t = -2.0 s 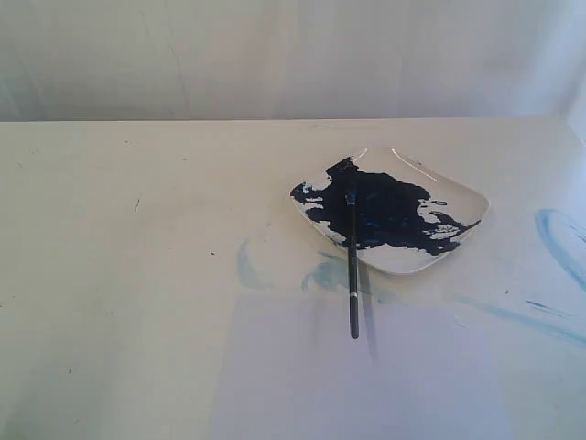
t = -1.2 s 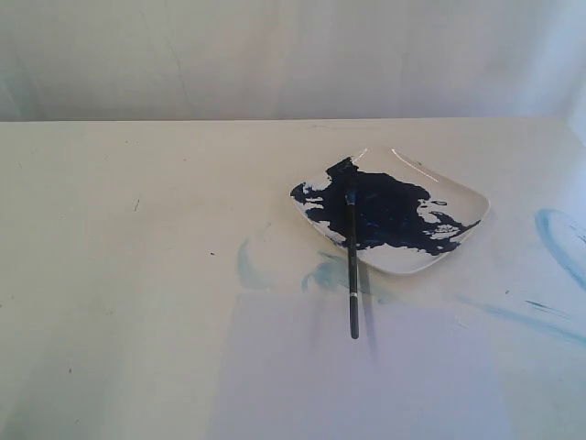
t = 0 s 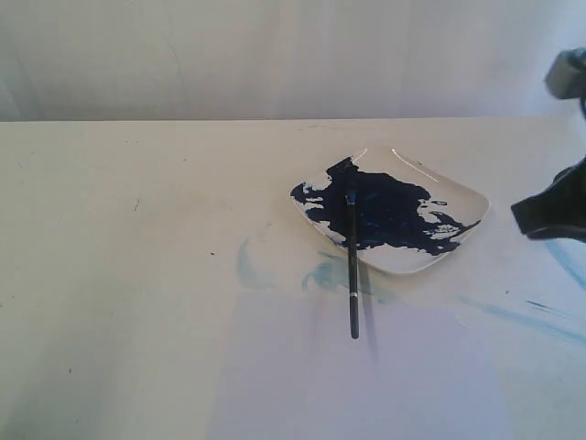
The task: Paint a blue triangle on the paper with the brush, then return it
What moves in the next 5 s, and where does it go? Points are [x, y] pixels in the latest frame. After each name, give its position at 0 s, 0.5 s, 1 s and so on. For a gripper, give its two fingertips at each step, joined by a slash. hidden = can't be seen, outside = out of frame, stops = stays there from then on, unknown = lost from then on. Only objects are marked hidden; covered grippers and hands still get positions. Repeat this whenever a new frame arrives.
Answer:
black paintbrush: [353, 257] [353, 257] [353, 257] [353, 257] [353, 257] [353, 257] [353, 257] [348, 253] [342, 247] [332, 219] [322, 192]
robot's right gripper: [529, 226]/[529, 226] [408, 266]/[408, 266] [389, 268]/[371, 255] [380, 274]/[341, 256] [369, 271]/[332, 255] [365, 276]/[328, 262] [357, 274]/[334, 266] [350, 269]/[339, 265] [343, 261]/[333, 258] [338, 246]/[328, 242] [321, 190]/[317, 180]

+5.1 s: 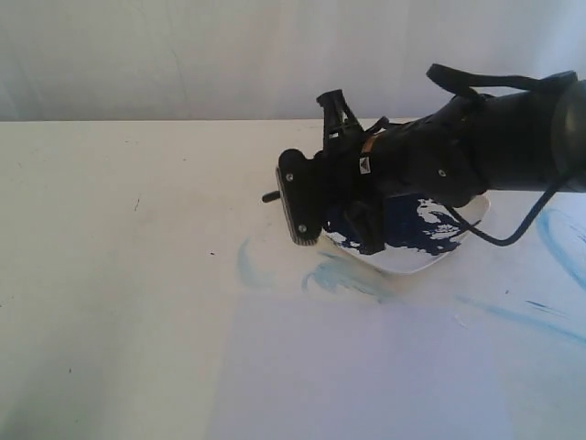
black paintbrush: [320, 186] [351, 129] [382, 71] [402, 81] [421, 90] [437, 93] [453, 96] [469, 95] [476, 86] [447, 116] [443, 174]
robot's right gripper: [319, 188]/[316, 177] [322, 110]/[327, 99] [373, 39]/[384, 33] [400, 29]/[412, 28] [421, 62]/[432, 63] [463, 73]/[474, 74] [466, 78]/[477, 80] [466, 78]/[477, 80] [492, 46]/[504, 48] [430, 92]/[443, 93] [431, 161]/[444, 159]

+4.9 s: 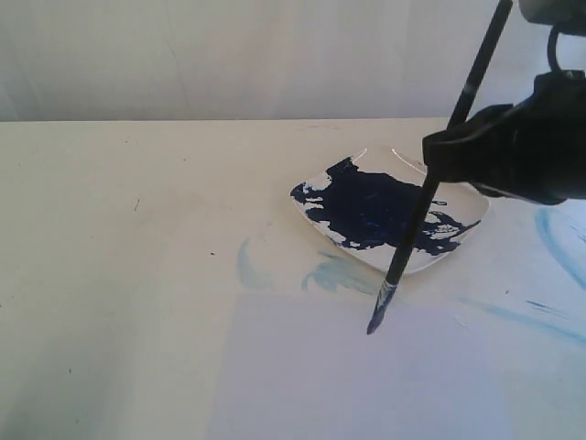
black paintbrush: [439, 167] [460, 204] [466, 203] [467, 199] [466, 199] [446, 196] [433, 195] [423, 195] [403, 201] [394, 213] [372, 227]
robot's left gripper: outside outside outside outside [154, 142]/[155, 140] [248, 255]/[250, 254] [240, 294]/[242, 293] [255, 308]/[258, 308] stops
robot's right gripper: [427, 147]/[440, 146] [447, 188]/[460, 186] [454, 189]/[467, 187] [455, 185]/[468, 183] [455, 184]/[468, 182] [434, 183]/[446, 180] [421, 181]/[434, 178] [412, 182]/[424, 179] [390, 187]/[402, 184] [385, 196]/[397, 193] [362, 211]/[374, 207]

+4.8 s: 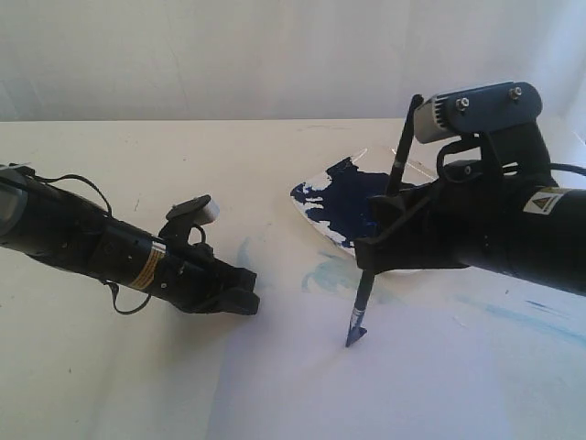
black paintbrush: [384, 221] [355, 236] [338, 241] [348, 217] [389, 189] [410, 216] [429, 242] [439, 258] [448, 275] [455, 286] [455, 283]
robot's right gripper: [373, 206]/[384, 201] [344, 222]/[355, 217] [319, 234]/[331, 228] [326, 190]/[338, 185] [412, 196]/[424, 199] [411, 222]/[423, 225] [442, 212]/[453, 219] [475, 243]/[484, 251] [469, 258]/[478, 266] stops

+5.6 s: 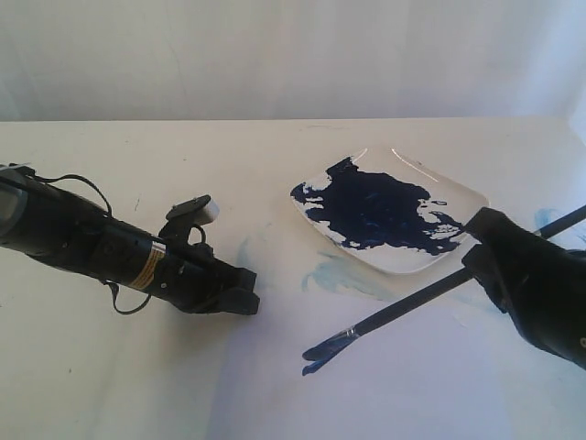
black paintbrush: [455, 280] [449, 287] [450, 286] [450, 286] [451, 287] [452, 287] [450, 290] [460, 295] [467, 284] [460, 291] [460, 291]
robot's right gripper: [470, 256]/[479, 265] [460, 265]/[469, 274] [462, 264]/[471, 273] [470, 265]/[480, 274] [469, 266]/[478, 275] [467, 263]/[477, 273] [463, 267]/[472, 277] [469, 274]/[479, 283] [486, 258]/[495, 268] [478, 267]/[487, 278] [478, 267]/[487, 278]

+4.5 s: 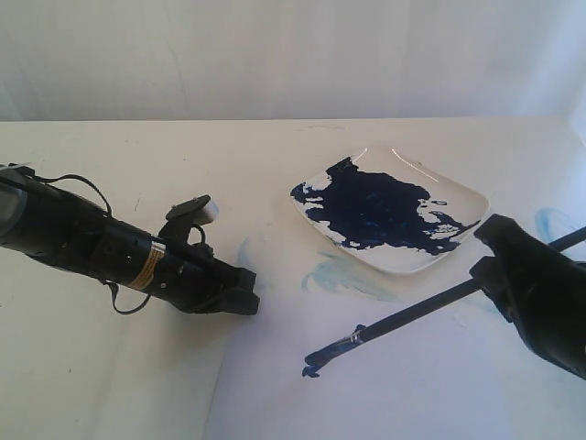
black paintbrush: [460, 291] [460, 291] [460, 291] [460, 292] [460, 293] [460, 295] [465, 295] [474, 294] [485, 302] [475, 303] [465, 301]
robot's right gripper: [478, 267]/[487, 278] [478, 267]/[487, 278] [478, 267]/[487, 277] [479, 272]/[488, 282] [479, 271]/[487, 281] [471, 275]/[480, 285] [471, 277]/[480, 287] [477, 281]/[486, 291] [500, 284]/[510, 294] [489, 279]/[497, 289] [476, 280]/[484, 290]

